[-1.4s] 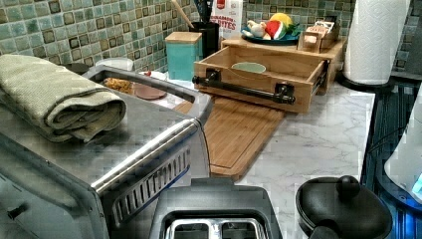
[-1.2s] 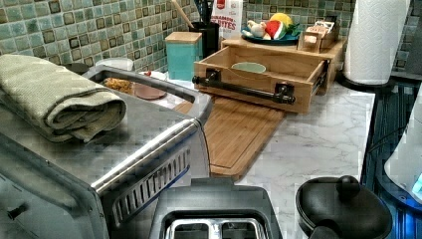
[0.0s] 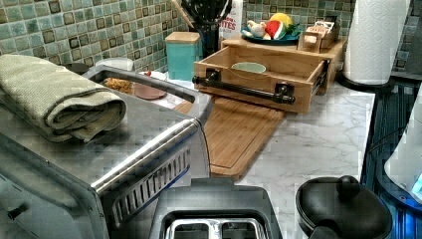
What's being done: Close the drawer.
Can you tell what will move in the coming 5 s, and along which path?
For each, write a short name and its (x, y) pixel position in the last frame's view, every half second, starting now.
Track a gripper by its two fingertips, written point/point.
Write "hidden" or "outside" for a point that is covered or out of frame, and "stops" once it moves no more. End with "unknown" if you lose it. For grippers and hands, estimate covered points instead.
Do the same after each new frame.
wooden drawer with black handle: (262, 78) (262, 78) (262, 78) (262, 78) (262, 78) (262, 78) (262, 78) (267, 74) (276, 67) (282, 61) (282, 61)
black robot gripper: (208, 55)/(212, 54) (217, 72)/(221, 71) (214, 83)/(218, 81) (212, 85)/(217, 84) (220, 99)/(224, 98) (226, 101)/(230, 101) (227, 100)/(231, 99) (235, 94)/(239, 93) (246, 84)/(251, 83) (256, 76)/(260, 75) (256, 75)/(260, 75)

